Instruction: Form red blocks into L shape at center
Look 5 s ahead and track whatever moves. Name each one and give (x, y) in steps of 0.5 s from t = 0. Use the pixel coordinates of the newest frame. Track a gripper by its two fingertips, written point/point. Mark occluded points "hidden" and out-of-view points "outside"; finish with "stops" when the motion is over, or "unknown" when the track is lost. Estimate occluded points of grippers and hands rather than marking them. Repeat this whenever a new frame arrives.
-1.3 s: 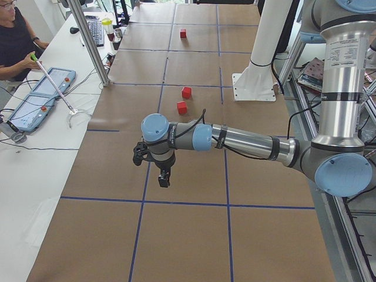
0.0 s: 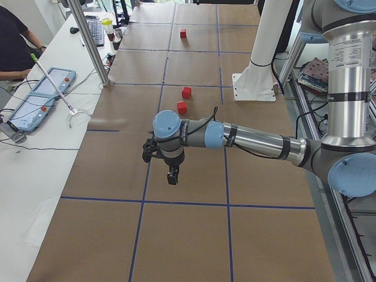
red block: (183, 33) (183, 33) (183, 33) (183, 33) (183, 33) (183, 33) (183, 33) (182, 33) (188, 51) (193, 67) (195, 75)
robot's right gripper: (201, 7)/(200, 4) (200, 8)/(199, 4) (199, 10)/(197, 6) (192, 19)/(190, 14) (187, 31)/(185, 26) (186, 35)/(185, 30) (187, 36)/(186, 32) (185, 36)/(184, 33) (188, 50)/(188, 47) (195, 72)/(195, 69) (196, 84)/(197, 80)

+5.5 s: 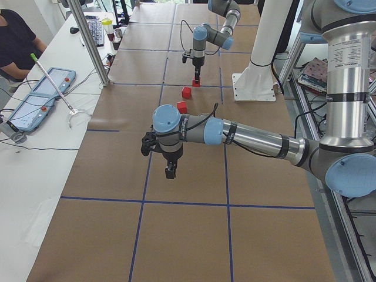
robot's left gripper: (173, 175)/(178, 156) (173, 174)/(178, 155) (173, 174)/(178, 154) (173, 172)/(178, 153) (173, 157)/(178, 139) (176, 131)/(180, 115) (181, 111)/(184, 97) (182, 100)/(186, 89) (183, 94)/(187, 85) stops
robot's right gripper: (198, 85)/(198, 81) (198, 86)/(199, 82) (198, 87)/(199, 82) (198, 85)/(199, 78) (193, 72)/(195, 66) (193, 57)/(194, 52) (189, 47)/(190, 42) stops

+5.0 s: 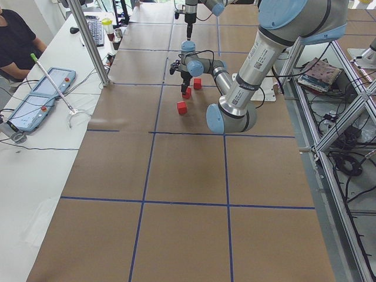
red block: (186, 92) (186, 92) (186, 92) (185, 87) (185, 82) (188, 83) (189, 83) stops
robot's left gripper: (184, 95)/(188, 86) (185, 95)/(187, 88) (184, 93)/(186, 88) (181, 86)/(183, 81) (185, 86)/(185, 81) (187, 86)/(187, 81) (189, 85)/(189, 80) (190, 86)/(190, 80) (190, 86)/(190, 81) (191, 87)/(191, 80) (190, 82)/(190, 73)

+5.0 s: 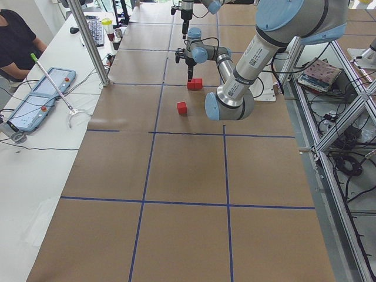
red block: (182, 107) (182, 107) (182, 107) (182, 107) (182, 107) (182, 107) (182, 107) (182, 107) (183, 102) (184, 94) (186, 88)
robot's left gripper: (189, 82)/(189, 73) (180, 87)/(179, 77) (179, 103)/(177, 93) (181, 109)/(178, 98) (183, 111)/(180, 101) (185, 112)/(182, 103) (183, 111)/(181, 103) (182, 111)/(180, 104) (179, 104)/(176, 99) (184, 94)/(178, 91) (192, 90)/(184, 88)

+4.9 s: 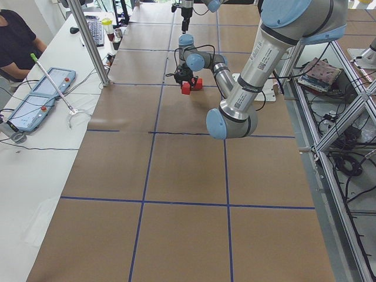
robot's left gripper: (190, 91)/(182, 89) (196, 89)/(189, 88) (195, 89)/(187, 88) (195, 89)/(188, 88) (195, 89)/(187, 89) (197, 87)/(184, 86) (194, 83)/(181, 81) (191, 87)/(179, 81) (185, 104)/(177, 94) (173, 125)/(171, 112) (163, 150)/(167, 134)
robot's right gripper: (186, 38)/(188, 33) (186, 38)/(188, 33) (186, 38)/(188, 33) (186, 39)/(188, 33) (186, 38)/(188, 33) (186, 39)/(189, 34) (186, 39)/(189, 34) (185, 35)/(188, 31) (185, 26)/(187, 21) (187, 14)/(188, 10) (189, 8)/(190, 4)

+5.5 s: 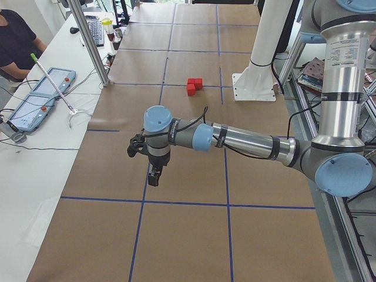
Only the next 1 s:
robot's left gripper: (156, 183)/(164, 165) (164, 190)/(170, 170) (173, 196)/(177, 175)

